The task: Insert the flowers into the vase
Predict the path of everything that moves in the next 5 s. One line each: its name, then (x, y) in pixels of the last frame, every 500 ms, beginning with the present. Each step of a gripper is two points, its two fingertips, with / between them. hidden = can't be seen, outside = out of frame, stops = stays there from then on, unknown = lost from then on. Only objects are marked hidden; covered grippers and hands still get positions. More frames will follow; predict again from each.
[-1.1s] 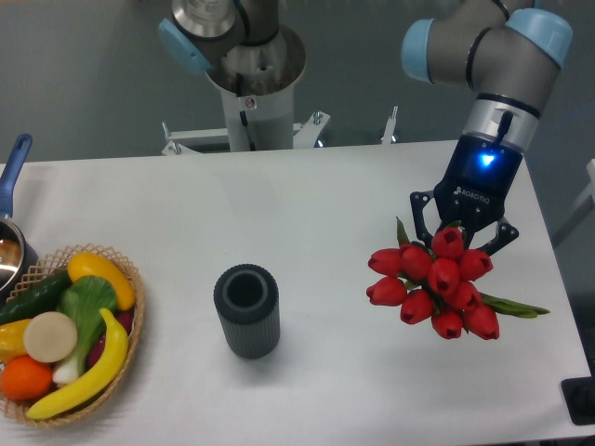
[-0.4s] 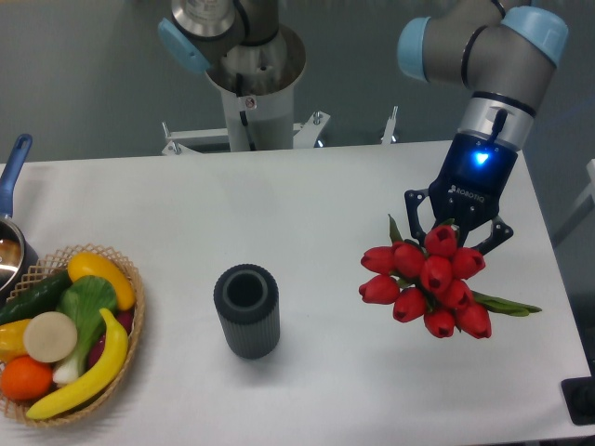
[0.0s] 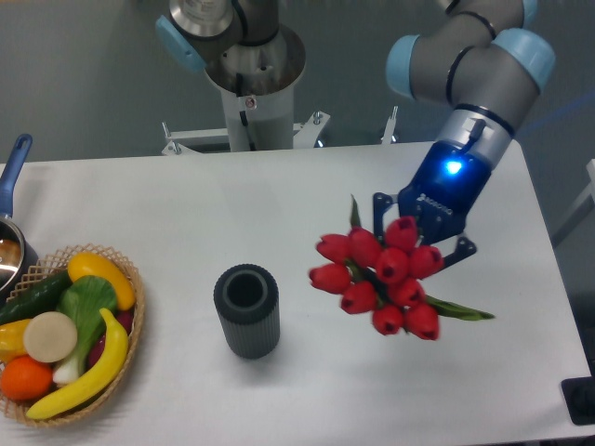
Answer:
red tulip bouquet: (385, 278) (304, 222) (215, 190) (195, 207) (200, 229) (213, 252) (228, 270) (237, 275) (244, 280) (262, 276) (262, 271)
gripper: (394, 295)/(376, 285) (316, 265)/(301, 251) (217, 228)/(205, 213) (210, 259)/(198, 242) (209, 266)/(198, 250) (215, 279)/(204, 263) (232, 297)/(220, 280) (242, 297)/(230, 281) (254, 309)/(232, 281) (272, 314)/(235, 268) (274, 306)/(236, 262)

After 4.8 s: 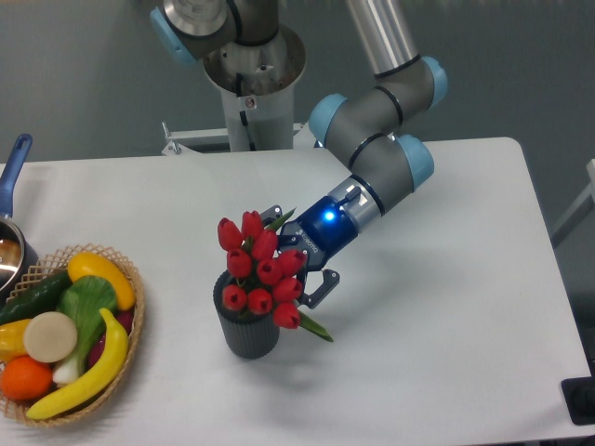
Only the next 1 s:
gripper: (272, 311)/(235, 266) (280, 301)/(241, 259) (302, 292)/(262, 255)

